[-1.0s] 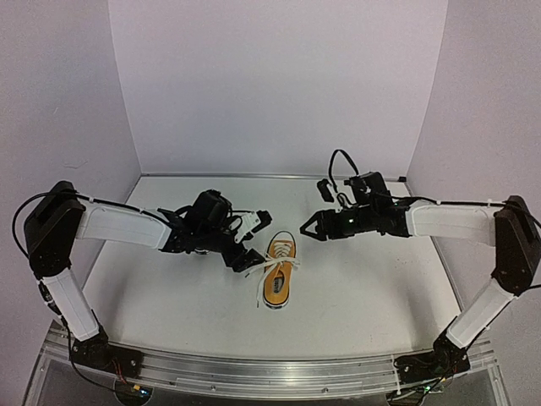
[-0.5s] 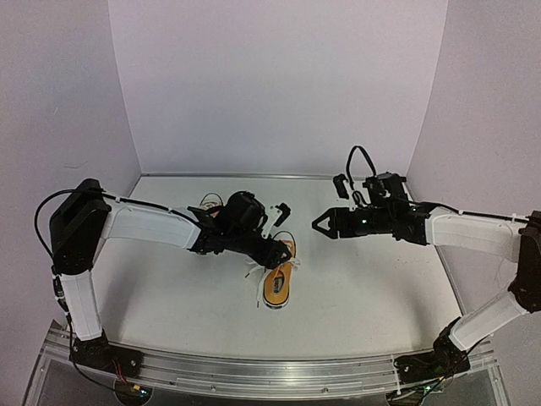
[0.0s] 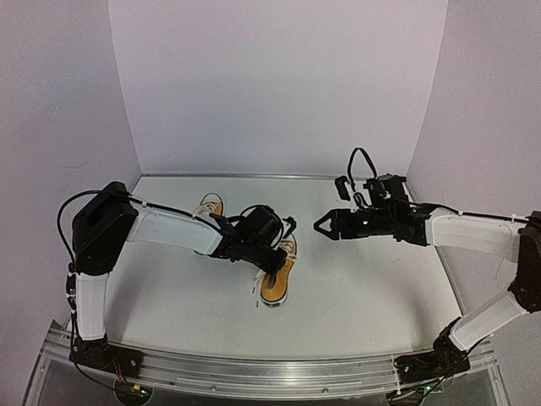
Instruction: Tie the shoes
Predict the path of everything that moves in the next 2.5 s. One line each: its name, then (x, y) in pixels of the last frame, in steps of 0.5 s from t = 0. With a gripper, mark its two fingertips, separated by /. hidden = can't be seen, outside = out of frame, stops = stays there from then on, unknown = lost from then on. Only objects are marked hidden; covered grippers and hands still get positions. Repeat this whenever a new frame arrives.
orange sneaker with white laces: (278, 269) (221, 215) (189, 202) (186, 211) (182, 221) (182, 222)
left gripper: (270, 287)/(272, 285) (208, 233)/(211, 233) (184, 216)/(188, 214) (188, 219)/(192, 215) (192, 222)/(196, 216) (195, 198)/(197, 194)
right gripper: (314, 228)/(314, 224) (313, 228)/(313, 225) (309, 229)/(309, 226) (307, 230)/(307, 226) (304, 230)/(304, 227) (302, 230)/(302, 227)

